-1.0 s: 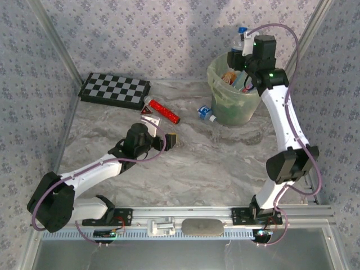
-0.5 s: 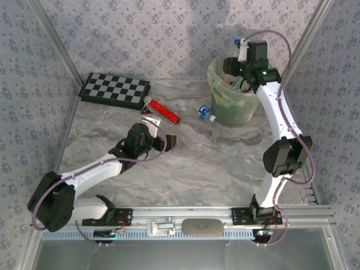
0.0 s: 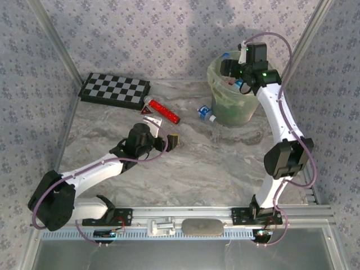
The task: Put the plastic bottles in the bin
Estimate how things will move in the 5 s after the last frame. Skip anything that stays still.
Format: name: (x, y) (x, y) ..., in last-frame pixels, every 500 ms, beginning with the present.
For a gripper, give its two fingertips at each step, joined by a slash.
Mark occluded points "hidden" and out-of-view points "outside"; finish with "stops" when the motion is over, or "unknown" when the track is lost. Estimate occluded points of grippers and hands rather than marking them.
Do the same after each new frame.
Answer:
clear bottle with white cap and blue label: (201, 110) (201, 110) (201, 110) (201, 110) (201, 111) (200, 113) (196, 113) (195, 105) (222, 85) (243, 69) (245, 68)
robot's left gripper: (159, 129)/(176, 136) (157, 129)/(175, 134) (145, 128)/(163, 130) (134, 133)/(152, 132) (138, 136)/(156, 136) (139, 135)/(156, 134) (139, 135)/(156, 134) (139, 133)/(156, 132) (147, 127)/(164, 128) (156, 125)/(174, 129) (157, 126)/(174, 130)
robot's right gripper: (225, 66)/(241, 67) (221, 62)/(240, 61) (177, 102)/(191, 92) (182, 114)/(193, 103) (193, 112)/(203, 101) (192, 116)/(202, 107) (191, 116)/(199, 110) (181, 103)/(189, 98) (196, 79)/(205, 75) (244, 63)/(256, 62) (247, 59)/(257, 61)

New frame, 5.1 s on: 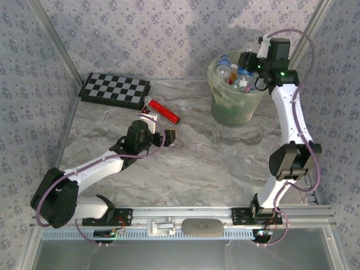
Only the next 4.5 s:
clear bottle with white cap and blue label: (246, 68) (242, 70) (238, 71) (236, 70) (238, 67) stops
clear bottle with blue cap and light blue label: (246, 80) (247, 81) (247, 81) (247, 81) (248, 81) (250, 82) (253, 83) stops
robot's left gripper: (156, 127)/(173, 131) (156, 128)/(173, 131) (156, 129)/(173, 132) (155, 128)/(172, 131) (152, 126)/(170, 129) (150, 127)/(168, 129) (141, 124)/(160, 125) (109, 128)/(129, 122) (96, 131)/(117, 126) (95, 134)/(115, 131)
robot's right gripper: (242, 58)/(252, 60) (234, 59)/(247, 63) (243, 49)/(261, 53) (224, 60)/(238, 62) (229, 55)/(243, 59) (237, 64)/(253, 65) (236, 59)/(258, 60) (234, 104)/(256, 103) (236, 130)/(256, 130) (242, 129)/(261, 130)

